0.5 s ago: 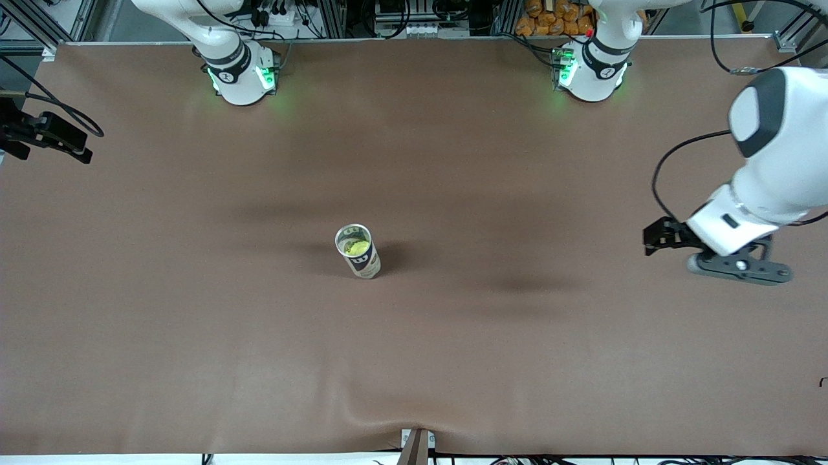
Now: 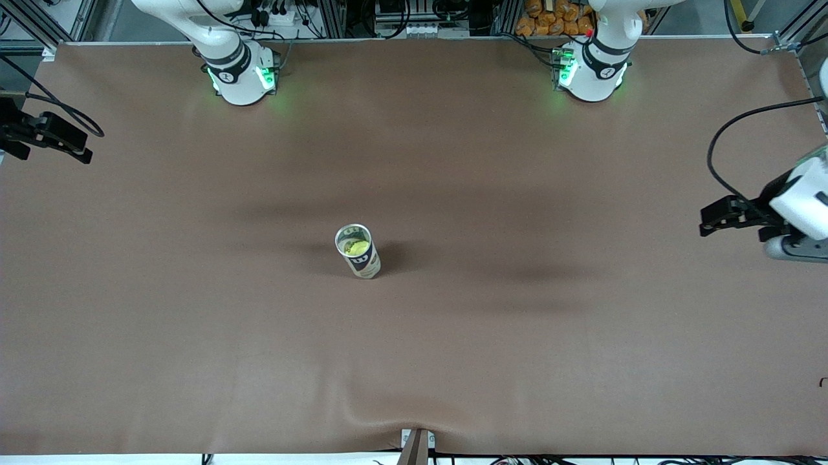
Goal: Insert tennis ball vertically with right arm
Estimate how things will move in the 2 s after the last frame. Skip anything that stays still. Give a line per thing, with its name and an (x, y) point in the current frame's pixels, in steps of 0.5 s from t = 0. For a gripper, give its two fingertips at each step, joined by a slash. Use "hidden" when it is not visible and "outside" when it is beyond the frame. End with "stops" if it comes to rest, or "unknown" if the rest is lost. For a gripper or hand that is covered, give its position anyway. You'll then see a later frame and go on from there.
robot's left gripper: (705, 232)/(759, 236) (744, 224)/(804, 225) (763, 191)/(827, 191) (737, 177)/(795, 178) (720, 147)/(778, 148)

